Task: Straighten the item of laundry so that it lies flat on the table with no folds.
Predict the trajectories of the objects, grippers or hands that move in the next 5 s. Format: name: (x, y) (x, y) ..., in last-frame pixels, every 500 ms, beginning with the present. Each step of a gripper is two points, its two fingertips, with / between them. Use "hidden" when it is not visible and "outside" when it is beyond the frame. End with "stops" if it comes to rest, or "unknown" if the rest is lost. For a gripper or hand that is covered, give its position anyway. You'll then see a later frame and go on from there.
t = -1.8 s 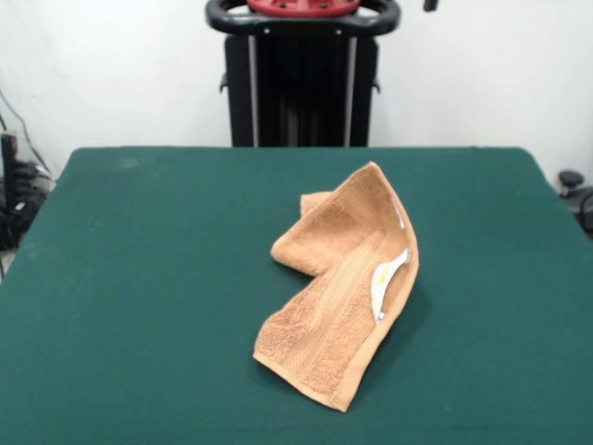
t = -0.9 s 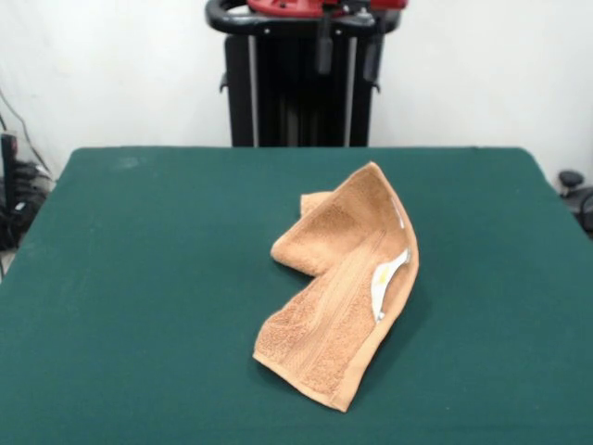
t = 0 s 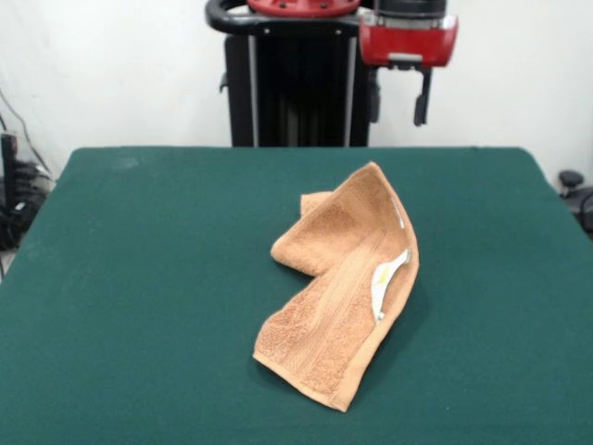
gripper: (415, 119)/(380, 116) (420, 132)/(387, 130) (421, 143)/(390, 142) (410, 117)/(376, 114) (412, 127)/(374, 123) (431, 181)/(393, 178) (453, 206)/(417, 206) (444, 183)/(408, 184) (457, 123)/(415, 122) (457, 115)/(415, 113) (450, 116)/(412, 112)

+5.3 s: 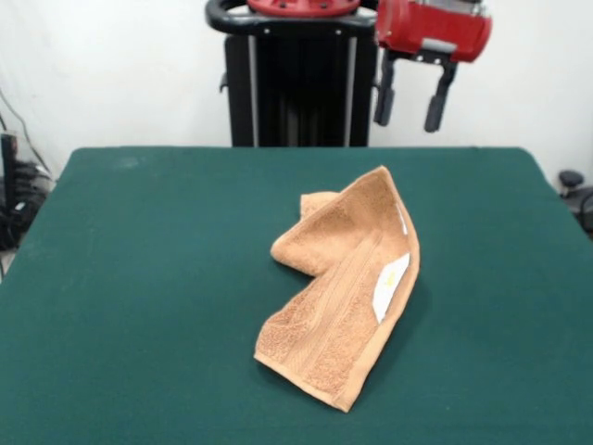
orange towel: (344, 289) (344, 289) (344, 289) (346, 288) (347, 287) (352, 272) (369, 221) (420, 187) (483, 153) (505, 121) (537, 96)
gripper: (426, 126)/(389, 121) (393, 153)/(358, 149) (404, 183)/(373, 182) (409, 190)/(392, 191) (395, 190)/(395, 190) (403, 157)/(403, 157) (429, 71)/(429, 71) (472, 6)/(472, 6) outside outside outside

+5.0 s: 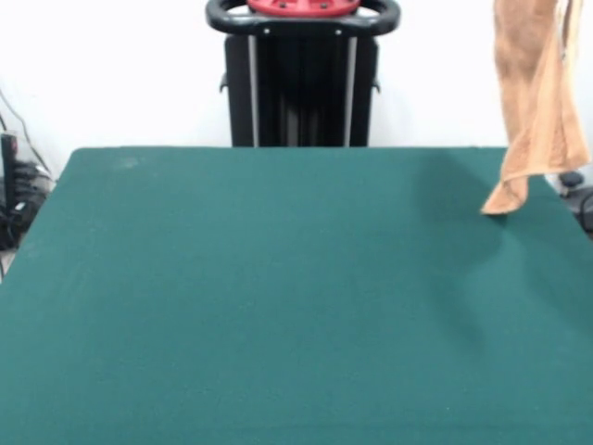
orange towel: (537, 96) (554, 68) (558, 43) (583, 30) (591, 35) (591, 68) (591, 119) (591, 136) (553, 159) (523, 172) (501, 187)
gripper: outside outside outside outside outside outside outside outside outside (526, 4)/(526, 4) (486, 34)/(486, 34)

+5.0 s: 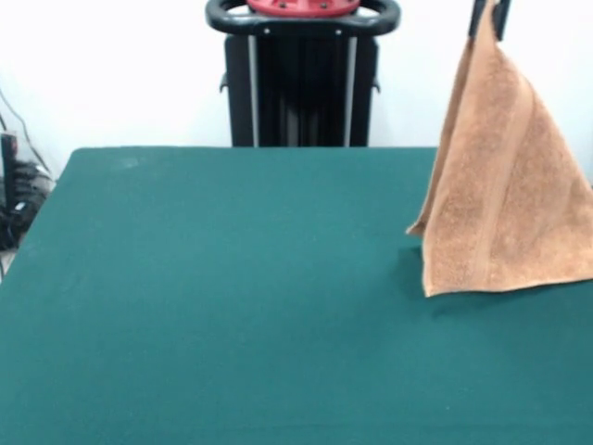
orange towel: (501, 187) (485, 197) (469, 200) (433, 201) (372, 213) (344, 264) (346, 283) stops
gripper: (486, 34)/(486, 34) (447, 53)/(447, 53) (428, 62)/(428, 62) (388, 44)/(388, 44) (331, 34)/(331, 34) (360, 38)/(313, 31) (372, 36)/(324, 29) (434, 39)/(382, 35) (499, 83)/(448, 82) (435, 125)/(390, 119) (354, 138)/(314, 128)

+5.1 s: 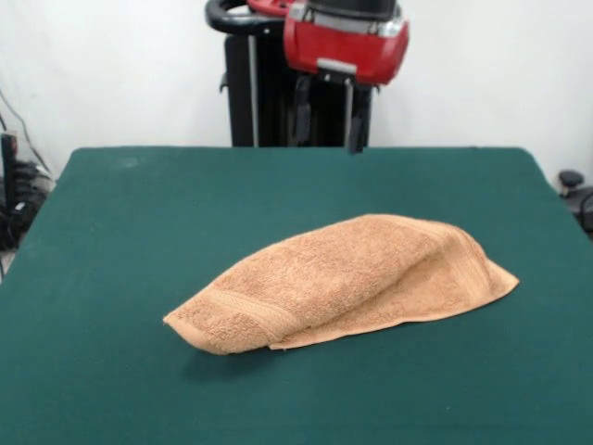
gripper: (348, 149)/(308, 140) (355, 203)/(316, 195) (352, 228)/(317, 219) (351, 236)/(316, 226) (356, 239)/(341, 236) (357, 231)/(357, 231) (345, 230)/(310, 219) (301, 239)/(271, 226) (290, 257)/(264, 244) (294, 264)/(268, 251) (295, 265)/(269, 252)

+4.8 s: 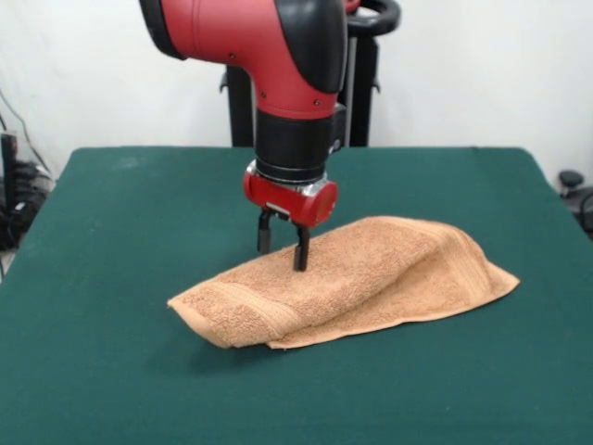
orange towel: (347, 282) (347, 282) (352, 281) (345, 265) (334, 243) (335, 242) (339, 223) (339, 217) stops
gripper: (294, 265)/(269, 252) (293, 262)/(278, 255) (295, 258)/(295, 258) (292, 200)/(292, 200) (294, 160)/(294, 160) (294, 161)/(294, 161) (316, 134)/(316, 134) (328, 141)/(311, 126) (337, 158)/(319, 144) (362, 172)/(343, 157) (339, 193)/(322, 177)

